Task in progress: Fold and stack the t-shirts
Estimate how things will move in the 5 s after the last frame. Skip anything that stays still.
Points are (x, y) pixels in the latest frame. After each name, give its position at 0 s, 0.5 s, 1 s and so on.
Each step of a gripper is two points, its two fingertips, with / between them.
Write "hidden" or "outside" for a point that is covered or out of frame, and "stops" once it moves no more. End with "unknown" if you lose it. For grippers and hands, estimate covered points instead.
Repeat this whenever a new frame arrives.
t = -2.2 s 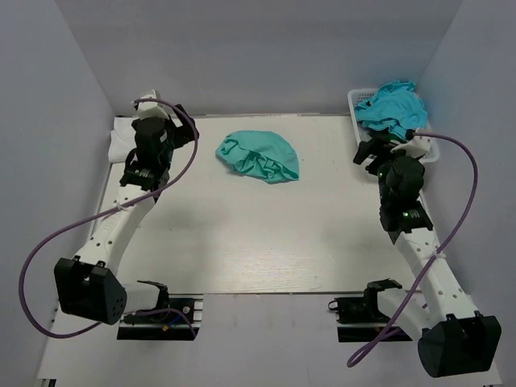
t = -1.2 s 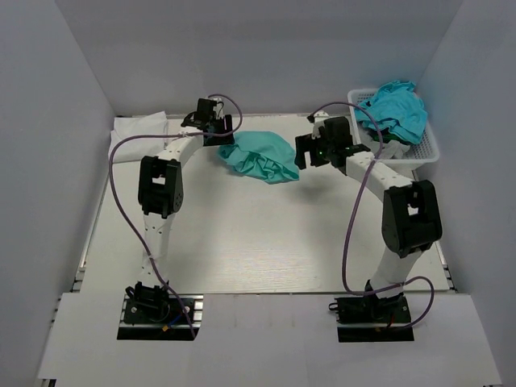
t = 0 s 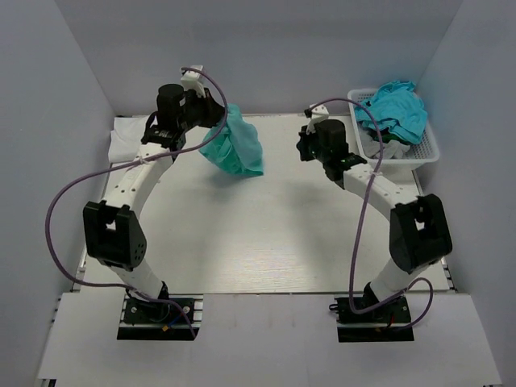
teal t-shirt: (233, 143) (235, 159) (246, 179) (249, 183) (250, 183) (257, 185) (277, 189) (282, 190) (285, 190) (286, 188) (273, 162)
robot's left gripper: (226, 110)/(226, 110) (235, 109)/(252, 116) (200, 163)/(223, 158) (220, 183)/(241, 179) (240, 194)/(242, 194) (235, 174)/(235, 174) (228, 155)/(249, 157) (253, 196)/(268, 201) (259, 210)/(264, 211) (257, 184)/(257, 184) (186, 105)/(186, 105)
robot's right gripper: (297, 145)/(297, 145) (303, 149)/(303, 149) (296, 164)/(300, 162) (273, 196)/(291, 188) (275, 198)/(283, 195) (290, 179)/(290, 179) (303, 164)/(303, 164) (306, 168)/(306, 168) (309, 172)/(309, 172) (322, 166)/(322, 166) (369, 128)/(369, 128)

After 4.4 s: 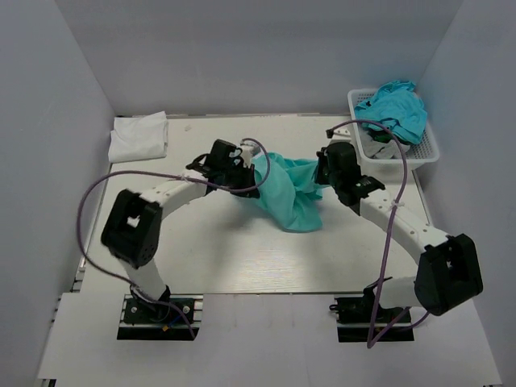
teal t-shirt: (287, 190) (274, 165) (263, 157) (253, 179) (259, 174) stops
robot's left gripper: (259, 195)/(259, 195) (197, 109)/(197, 109) (139, 109)/(139, 109) (171, 95)/(171, 95) (200, 135)/(209, 134) (188, 154)/(212, 147) (196, 220)/(219, 212) (201, 178)/(223, 171) (194, 176)/(216, 171) (200, 177)/(214, 174) (210, 176)/(210, 176)
robot's right gripper: (318, 169)/(318, 169) (361, 131)/(361, 131) (397, 130)/(397, 130) (363, 133)/(363, 133) (318, 136)/(330, 137) (318, 153)/(342, 155) (332, 172)/(355, 179) (325, 168)/(347, 174) (321, 162)/(344, 166) stops

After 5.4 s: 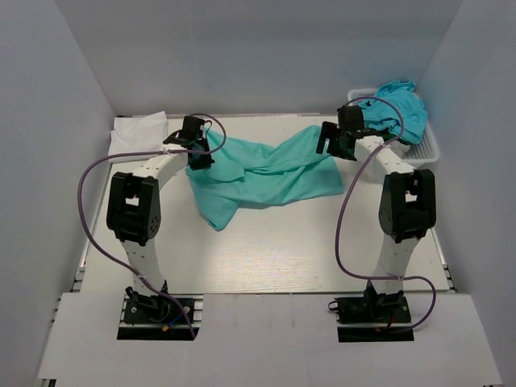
teal t-shirt: (260, 173) (260, 173) (260, 173) (260, 173) (260, 172) (260, 171) (258, 149) (255, 124) (256, 109) (246, 166) (250, 203)
robot's left gripper: (209, 166)/(209, 166) (207, 163)/(207, 163) (206, 161)/(206, 161) (205, 160)/(205, 160) (204, 159)/(204, 159) (204, 157)/(204, 157) (199, 140)/(199, 140) (168, 72)/(168, 72) (115, 46)/(115, 46) (64, 74)/(64, 74) (145, 94)/(145, 94)
robot's right gripper: (320, 152)/(342, 157) (321, 161)/(343, 156) (320, 154)/(340, 145) (321, 155)/(334, 148) (321, 154)/(329, 150) (324, 153)/(324, 153) (332, 123)/(332, 123) (358, 81)/(358, 81) (400, 67)/(400, 67) (426, 115)/(426, 115) (362, 138)/(362, 138)

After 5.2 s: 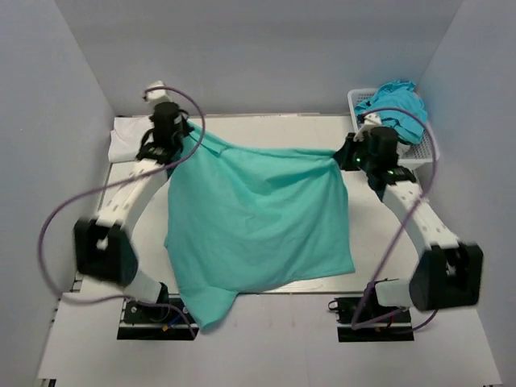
teal t-shirt: (253, 218) (247, 215) (247, 214) (246, 214) (244, 214) (244, 214) (244, 214) (245, 207) (252, 183) (254, 176) (254, 176)
robot's left gripper: (179, 119)/(181, 119) (185, 136)/(206, 126) (194, 163)/(216, 155) (196, 183)/(217, 174) (187, 185)/(208, 176) (184, 165)/(205, 156) (174, 164)/(196, 154) (181, 167)/(202, 160) (199, 135)/(219, 128) (196, 124)/(217, 119) (216, 211)/(233, 203)
robot's right gripper: (335, 155)/(336, 155) (315, 137)/(336, 138) (300, 163)/(319, 162) (287, 149)/(305, 153) (290, 131)/(306, 139) (299, 131)/(319, 133) (290, 163)/(311, 160) (296, 165)/(317, 168) (307, 145)/(326, 148) (303, 133)/(324, 131) (313, 166)/(336, 168)

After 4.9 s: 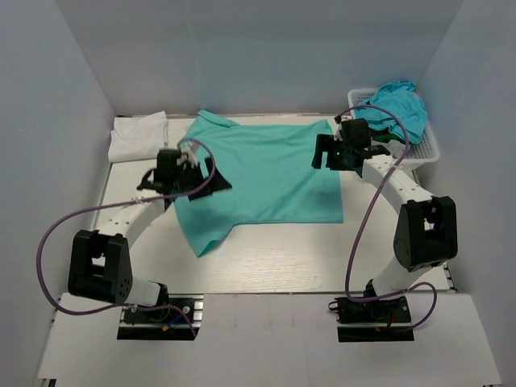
robot's left gripper: (213, 192)/(231, 186) (226, 239)/(240, 229) (225, 228)/(240, 220) (191, 251)/(210, 236) (190, 261)/(206, 250) (201, 258)/(208, 254) (207, 254)/(207, 254) (198, 260)/(198, 260) (197, 258)/(197, 258) (205, 200)/(205, 200) (197, 169)/(197, 169)
robot's right gripper: (313, 164)/(335, 165) (315, 172)/(338, 174) (321, 173)/(345, 176) (327, 180)/(351, 188) (331, 186)/(354, 195) (337, 199)/(360, 209) (336, 216)/(359, 225) (343, 220)/(347, 221) (342, 224)/(342, 224) (335, 196)/(335, 196) (334, 173)/(334, 173)

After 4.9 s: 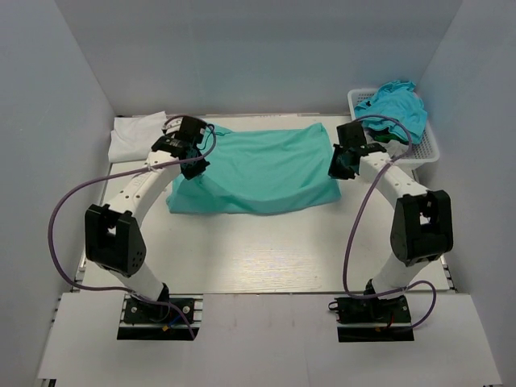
teal t-shirt: (255, 170) (254, 166) (253, 165) (253, 165) (254, 167) (251, 199) (251, 206) stops
robot's left gripper: (198, 173)/(198, 173) (199, 159)/(199, 159) (188, 152)/(208, 140) (199, 183)/(221, 174) (195, 193)/(216, 184) (185, 238)/(207, 226) (175, 176)/(197, 163) (169, 161)/(190, 150) (173, 167)/(187, 159) (178, 158)/(179, 157) (181, 156)/(181, 156)
robot's right gripper: (333, 176)/(333, 176) (332, 162)/(332, 162) (320, 154)/(343, 157) (306, 173)/(327, 175) (304, 182)/(324, 185) (313, 214)/(335, 217) (309, 158)/(332, 162) (305, 146)/(327, 148) (304, 151)/(326, 153) stops

